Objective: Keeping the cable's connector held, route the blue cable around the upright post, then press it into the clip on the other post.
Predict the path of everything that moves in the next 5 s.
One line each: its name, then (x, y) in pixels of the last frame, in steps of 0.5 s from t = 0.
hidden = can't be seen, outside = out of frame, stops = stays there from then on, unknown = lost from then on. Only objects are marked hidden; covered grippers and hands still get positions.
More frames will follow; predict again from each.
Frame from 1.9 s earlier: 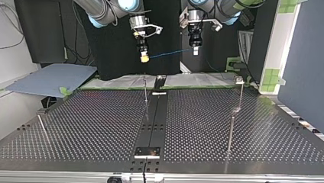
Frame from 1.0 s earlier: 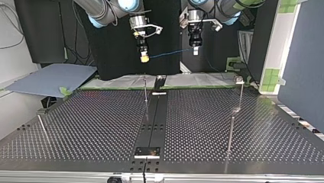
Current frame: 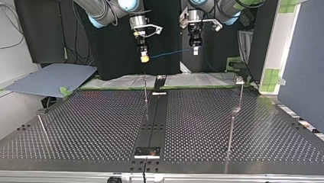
blue cable with connector: (184, 50) (184, 50) (184, 50) (184, 50) (184, 49) (185, 48) (186, 46) (186, 47) (186, 49) (188, 62) (192, 76)
robot's left gripper: (195, 53) (195, 53) (195, 53) (195, 53) (195, 53) (195, 53) (196, 51) (197, 49) (196, 52) (201, 64) (209, 80)
robot's right gripper: (145, 58) (145, 58) (145, 58) (145, 58) (145, 58) (145, 58) (147, 55) (148, 50) (149, 57) (152, 70) (147, 83)

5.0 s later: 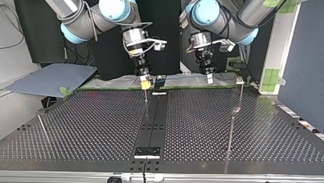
blue cable with connector: (192, 76) (197, 89) (207, 99) (216, 109) (221, 121) (224, 129) (218, 128) (212, 126) (211, 124) (210, 121) (209, 118)
robot's left gripper: (209, 80) (221, 97) (242, 107) (258, 120) (259, 130) (271, 140) (255, 141) (236, 136) (237, 137) (231, 130) (226, 128)
robot's right gripper: (147, 83) (146, 93) (148, 104) (147, 119) (152, 128) (159, 128) (163, 125) (165, 119) (170, 110) (171, 98) (170, 90)

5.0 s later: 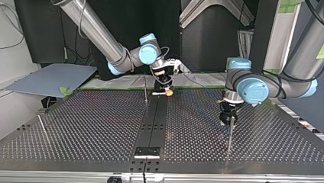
robot's left gripper: (226, 128) (228, 128) (227, 127) (215, 121) (212, 103) (205, 99) (204, 97) (204, 95) (207, 99) (213, 94) (213, 92)
robot's right gripper: (170, 90) (167, 80) (166, 74) (166, 74) (165, 77) (164, 77) (163, 77) (164, 77) (161, 78) stops

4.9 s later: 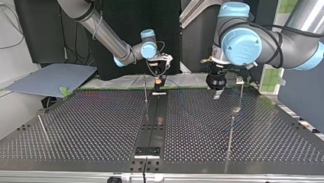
blue cable with connector: (209, 120) (207, 117) (205, 111) (200, 95) (196, 89) (194, 85) (195, 86) (196, 87) (197, 88) (197, 89) (196, 90)
robot's left gripper: (213, 92) (218, 92) (233, 95) (242, 106) (235, 105) (214, 95) (210, 93) (218, 94) (232, 104) (243, 106) (244, 111)
robot's right gripper: (159, 79) (156, 78) (152, 76) (150, 74) (150, 73) (146, 69) (152, 72) (153, 79) (153, 86) (154, 86) (158, 95)

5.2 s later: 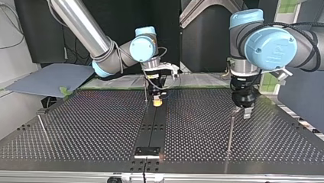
blue cable with connector: (195, 90) (193, 91) (192, 92) (192, 92) (192, 93) (193, 93) (194, 94) (195, 96) (195, 98) (198, 102) (201, 107)
robot's left gripper: (243, 111) (242, 111) (241, 107) (238, 107) (236, 107) (228, 105) (230, 110) (214, 110) (196, 105) (187, 107) (194, 118)
robot's right gripper: (157, 99) (162, 105) (167, 109) (167, 114) (171, 120) (174, 122) stops

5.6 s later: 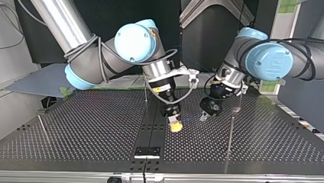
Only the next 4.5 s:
blue cable with connector: (204, 112) (215, 119) (227, 125) (235, 130) (230, 127) (226, 125) (221, 124) (215, 127) (212, 123) (209, 119)
robot's left gripper: (203, 118) (229, 126) (249, 137) (260, 141) (250, 137) (244, 132) (237, 127) (233, 125) stops
robot's right gripper: (176, 123) (180, 122) (190, 128) (188, 133) (184, 129) (176, 120) (168, 106) (165, 94) (160, 88) (157, 81)

